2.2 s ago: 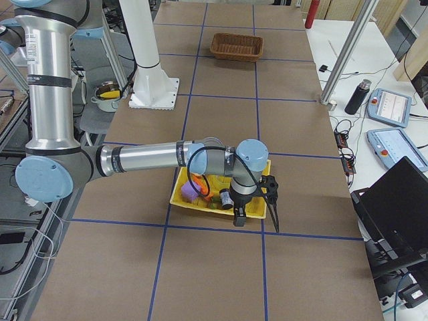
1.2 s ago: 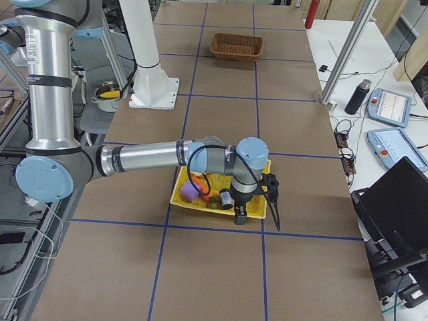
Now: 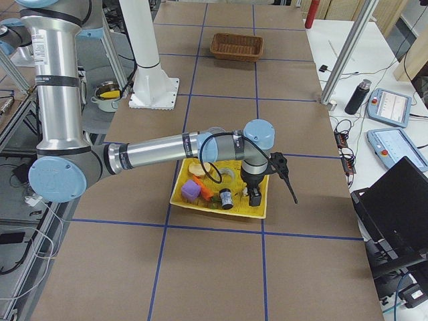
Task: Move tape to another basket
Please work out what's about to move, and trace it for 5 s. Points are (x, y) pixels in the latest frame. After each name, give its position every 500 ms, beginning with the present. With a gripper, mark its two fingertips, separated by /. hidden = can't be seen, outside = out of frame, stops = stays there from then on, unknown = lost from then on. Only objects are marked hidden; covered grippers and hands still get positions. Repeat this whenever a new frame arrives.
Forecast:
robot's right gripper: (245, 183)/(251, 204) (240, 163)/(249, 181) (236, 156)/(248, 171) (231, 157)/(244, 172) (231, 163)/(245, 176) (233, 171)/(244, 180) (232, 175)/(241, 184) (230, 179)/(239, 187) (230, 181)/(237, 187) (232, 179)/(235, 182) (236, 166)/(239, 170)

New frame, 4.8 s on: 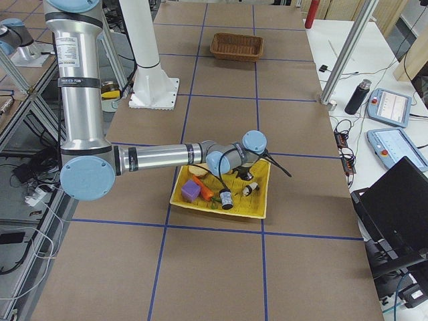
yellow tape roll: hidden hidden hidden (265, 103) (262, 81) (252, 58) (232, 34) (222, 22) (217, 19) (215, 18) (212, 17)
robot's left gripper: outside/(239, 0) outside outside outside outside (264, 6)/outside (251, 14)/(260, 7) (238, 16)/(246, 8) (231, 14)/(240, 1) (232, 6)/outside (227, 6)/outside
robot's right gripper: (233, 173)/(236, 176) (241, 156)/(243, 160) (255, 128)/(256, 132) (264, 106)/(264, 110) (261, 84)/(261, 89) (250, 63)/(249, 67) (231, 42)/(230, 46) (218, 30)/(217, 35) (214, 28)/(214, 32) stops

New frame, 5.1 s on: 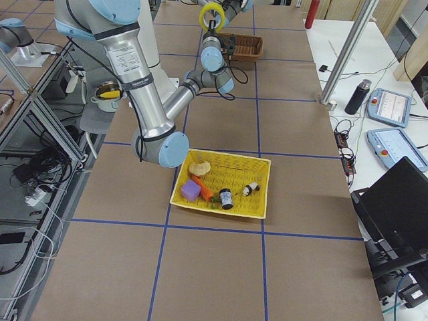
robot's left gripper: (226, 6)/outside (221, 7)/outside (217, 11)/outside (217, 13)/outside (216, 14)/outside (214, 16)/outside (214, 16)/(225, 0) (214, 15)/(224, 1) (215, 14)/(223, 3) (216, 12)/(221, 4) (217, 10)/(220, 6)
robot's right gripper: (212, 26)/(211, 30) (213, 28)/(213, 32) (215, 28)/(214, 32) (213, 28)/(212, 32) (213, 29)/(212, 33) (212, 29)/(212, 33) (212, 28)/(211, 33) (212, 28)/(211, 32) (212, 29)/(211, 33) (212, 28)/(211, 34) (212, 23)/(210, 40)

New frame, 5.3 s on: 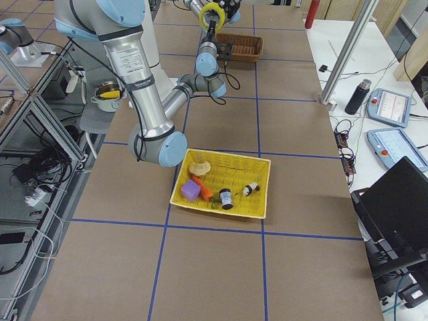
yellow tape roll: (212, 18) (216, 18) (219, 19) (234, 15) (264, 6) (267, 4) (261, 10) (248, 24) (243, 32) (237, 41) (235, 46)
robot's left gripper: (216, 10)/(219, 6) (215, 8)/(217, 4) (221, 11)/(222, 6) (246, 7)/(246, 4) (264, 2)/outside (270, 1)/(269, 0) (264, 9)/(264, 9) (248, 25)/(248, 26) (238, 36)/(238, 38) (238, 40)/(238, 41) (236, 40)/(236, 45)
robot's right gripper: (213, 23)/(210, 41) (217, 29)/(215, 48) (234, 37)/(234, 57) (266, 49)/(267, 70) (290, 72)/(291, 93) (294, 103)/(299, 121) (278, 124)/(283, 140) (262, 132)/(266, 148) (251, 148)/(256, 166) (241, 169)/(247, 189) (237, 178)/(243, 199)

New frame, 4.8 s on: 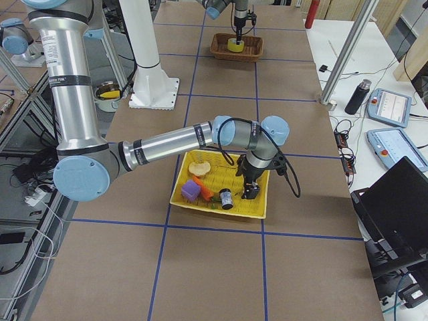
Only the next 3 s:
robot's left gripper: (237, 41)/(237, 43) (238, 37)/(238, 44) (246, 27)/(245, 35) (250, 4)/(249, 11) outside outside outside
robot's right gripper: (238, 176)/(244, 196) (237, 179)/(242, 200) (238, 179)/(242, 201) (238, 182)/(242, 204) (235, 195)/(238, 218) (230, 204)/(231, 227) (233, 213)/(235, 237)

